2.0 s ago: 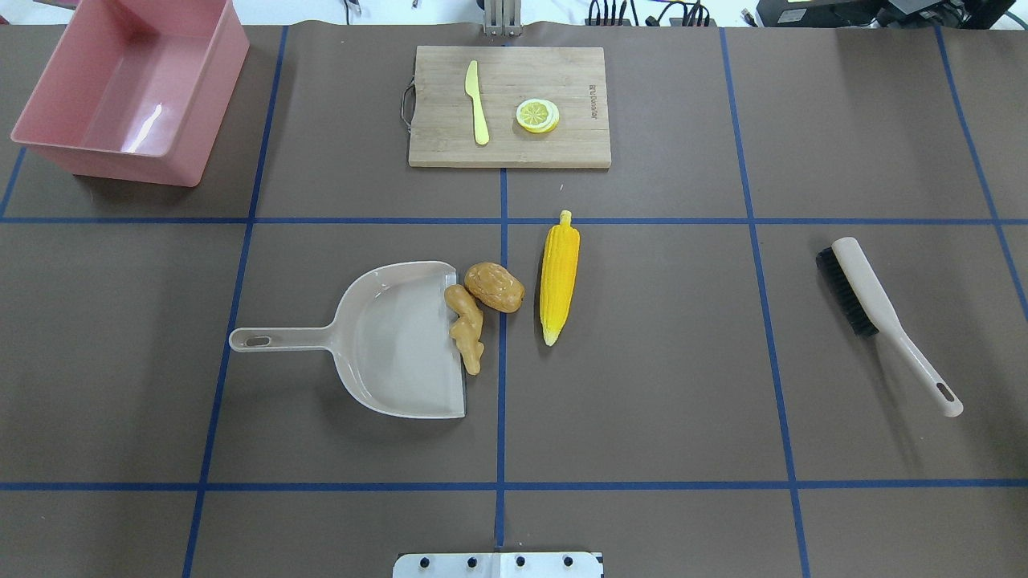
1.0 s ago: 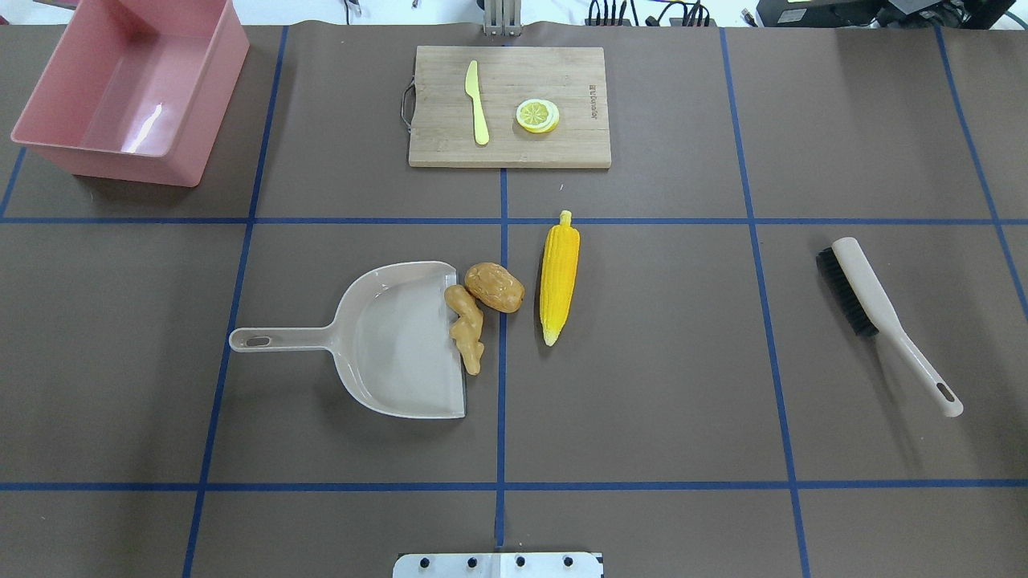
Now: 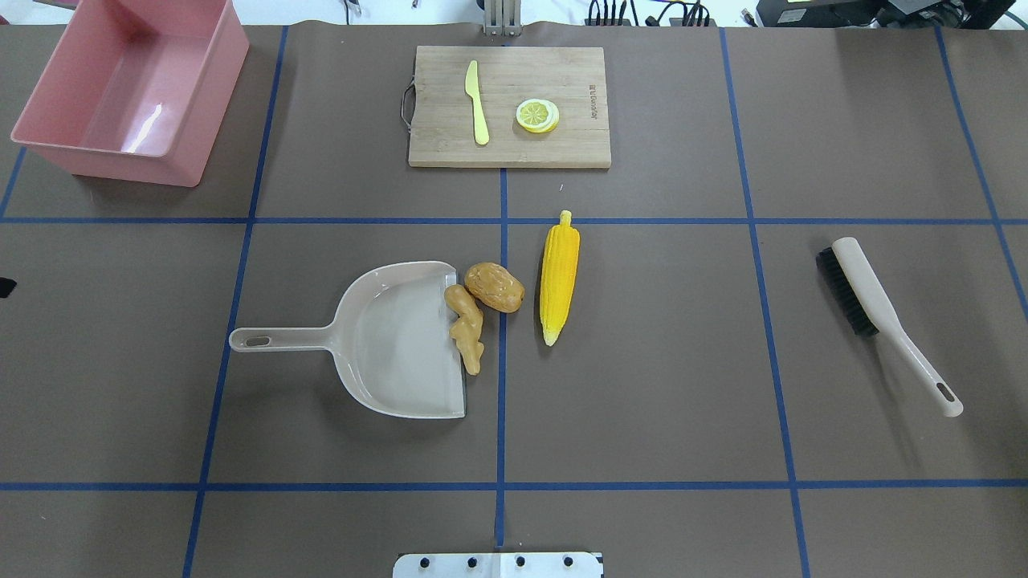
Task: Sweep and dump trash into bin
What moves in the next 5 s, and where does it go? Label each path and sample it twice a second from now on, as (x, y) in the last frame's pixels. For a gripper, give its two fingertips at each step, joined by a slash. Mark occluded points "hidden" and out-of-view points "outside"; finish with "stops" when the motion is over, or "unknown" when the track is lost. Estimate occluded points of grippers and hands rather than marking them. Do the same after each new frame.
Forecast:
white brush with black bristles: (880, 316) (880, 316) (880, 316) (880, 316) (880, 316) (883, 311) (887, 289) (839, 246) (788, 231) (732, 249) hidden
robot's left gripper: outside/(20, 288) (107, 290)/(122, 350) (220, 311)/(228, 374) (255, 316)/(263, 379) (266, 313)/(271, 375) (277, 317)/(280, 378) (283, 317)/(286, 375) (284, 317)/(287, 374) (282, 322)/(284, 372) (280, 325)/(282, 363) (280, 333)/(282, 354)
robot's right gripper: outside outside (907, 328)/(966, 310) (904, 382)/(955, 359) (893, 394)/(941, 370) (898, 392)/(920, 381) (920, 363)/(935, 357) (885, 310)/(902, 305) (778, 312)/(796, 306) (733, 328)/(753, 323) (704, 326)/(725, 322)

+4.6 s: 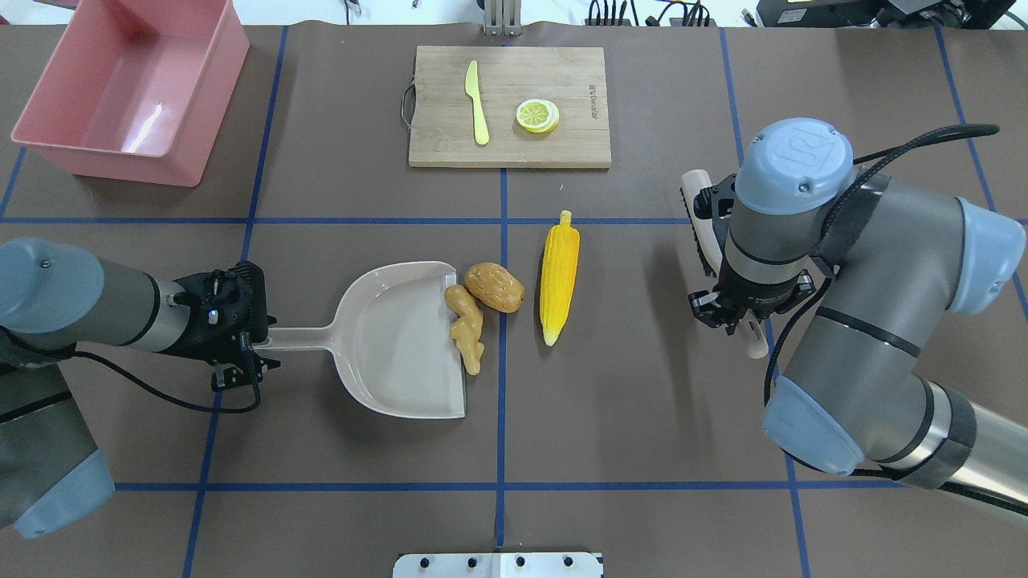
white brush with black bristles: (720, 254) hidden hidden hidden hidden (506, 310) (470, 314) (458, 306) (482, 281) hidden hidden
yellow corn cob: (559, 278) (559, 278) (559, 278) (559, 278) hidden hidden (448, 304) (451, 303) (482, 313) (520, 321) (550, 326)
brown potato: (495, 287) (495, 287) (495, 287) (495, 287) (492, 288) (449, 298) (411, 301) stops
tan ginger root: (466, 328) (466, 328) (466, 328) (466, 328) (464, 329) (436, 346) (409, 357) stops
robot's left gripper: (280, 326)/(282, 361) (281, 334)/(282, 353) (281, 334)/(282, 353) (278, 325)/(281, 365) (278, 329)/(281, 368) (281, 331)/(283, 366) (283, 335)/(285, 363) (287, 349)/(287, 350) stops
robot's right gripper: (726, 330)/(746, 325) (697, 323)/(718, 319) (670, 320)/(689, 314) (625, 335)/(643, 329) (568, 350)/(586, 345) (503, 378)/(522, 375) (459, 386)/(479, 385) (430, 385)/(449, 386) (447, 355)/(467, 357) (544, 343)/(564, 340) (619, 339)/(639, 333)

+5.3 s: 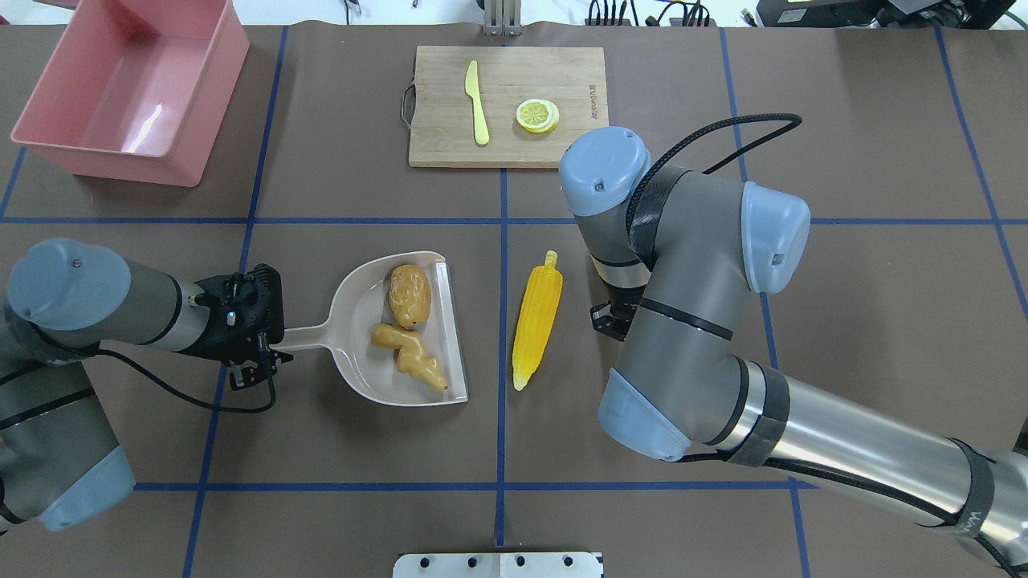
white dustpan: (373, 331) (374, 331) (374, 331) (374, 331) (374, 331) (374, 331) (377, 331) (382, 330) (392, 323) (342, 264) (182, 173)
white brush with black bristles: hidden hidden (524, 324) (490, 322) (456, 325) (436, 331) (458, 304) (504, 267) (602, 243) (730, 257) (825, 297)
yellow corn cob: (537, 320) (525, 320) (490, 321) (458, 324) (427, 328) (414, 329) (420, 329) (432, 332) (445, 325) (395, 259) (221, 158)
brown potato: (410, 295) (411, 295) (411, 295) (407, 297) (378, 304) (368, 311) (369, 313) (376, 313) (385, 307) (330, 252) (161, 170)
tan ginger root: (411, 355) (413, 355) (413, 355) (411, 356) (400, 364) (394, 367) (397, 370) (403, 372) (417, 364) (373, 305) (211, 208)
robot's left gripper: (294, 346)/(294, 347) (295, 346)/(295, 347) (296, 346)/(296, 347) (297, 346)/(297, 347) (296, 345)/(296, 346) (296, 345)/(297, 346) (298, 345)/(298, 346) (304, 343)/(304, 344) (314, 343)/(314, 344) (285, 299)/(285, 300) (81, 215)/(82, 216)
robot's right gripper: (645, 346)/(664, 340) (608, 386)/(627, 381) (533, 398)/(552, 395) (480, 391)/(499, 390) (443, 396)/(462, 396) (409, 408)/(428, 409) (431, 379)/(449, 382) (476, 337)/(494, 340) (574, 314)/(592, 317) (726, 320)/(745, 322) (832, 385)/(852, 386)

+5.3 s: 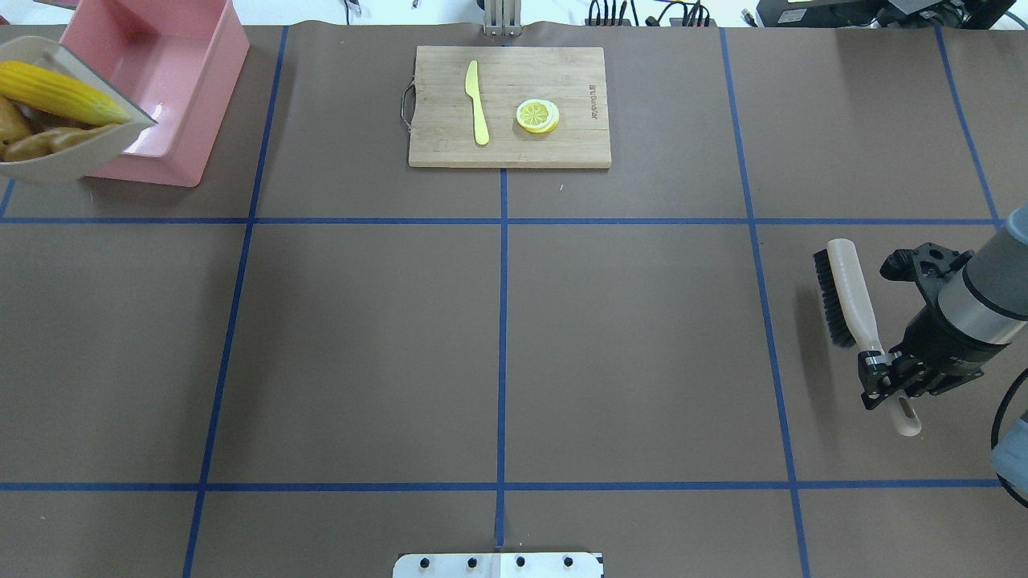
white dustpan: (35, 116) (25, 77) (14, 39) (33, 51) (22, 105) (0, 113) (8, 96) (10, 76) (19, 33) (92, 45) (204, 146)
yellow corn cob: (55, 93) (46, 57) (37, 22) (95, 28) (157, 43) (166, 45) (164, 52) (169, 54) (172, 55) hidden (172, 55)
brown potato: (5, 120) (3, 84) (1, 48) (28, 47) (74, 102) (96, 136) (103, 142) stops
tan ginger root: (58, 141) (53, 97) (48, 52) (80, 65) (62, 119) (33, 121) (89, 106) (153, 108) (161, 104) hidden (161, 104)
robot's left gripper: outside outside outside outside outside outside outside outside outside outside (122, 158)/(122, 159)
robot's right gripper: (862, 405)/(881, 405) (869, 420)/(889, 420) (862, 421)/(882, 421) (836, 412)/(898, 411) (844, 367)/(908, 369) (880, 295)/(943, 306) (930, 241)/(994, 258) outside outside outside outside

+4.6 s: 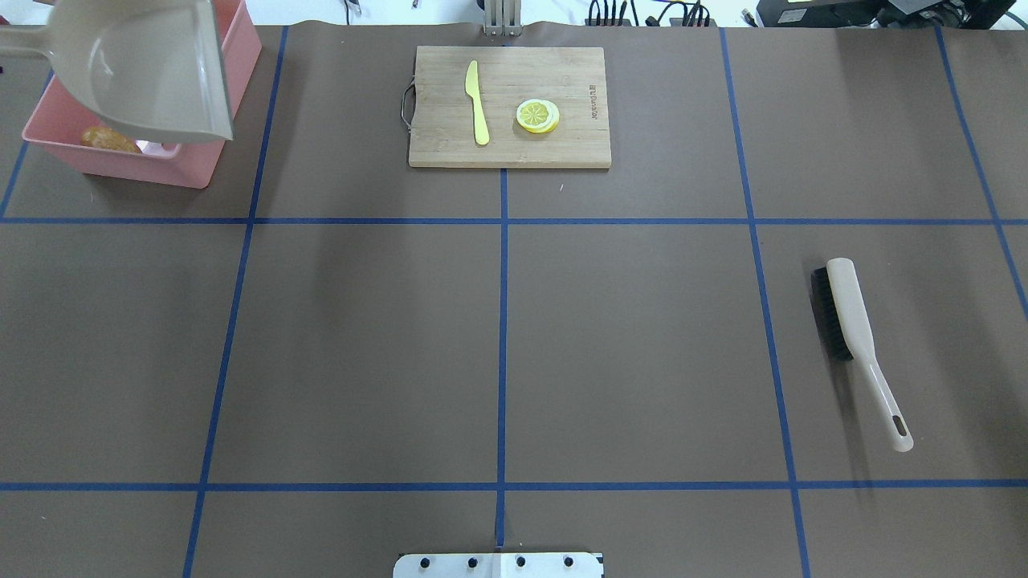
white dustpan: (116, 58) (231, 173) (297, 228) (356, 275) (381, 302) stops
robot's left gripper: (11, 66)/(11, 67) (144, 176)/(144, 177) (239, 250)/(239, 251) (290, 286)/(290, 286) (304, 297)/(304, 300) (282, 267)/(275, 328) (51, 249)/(68, 311) outside outside outside outside

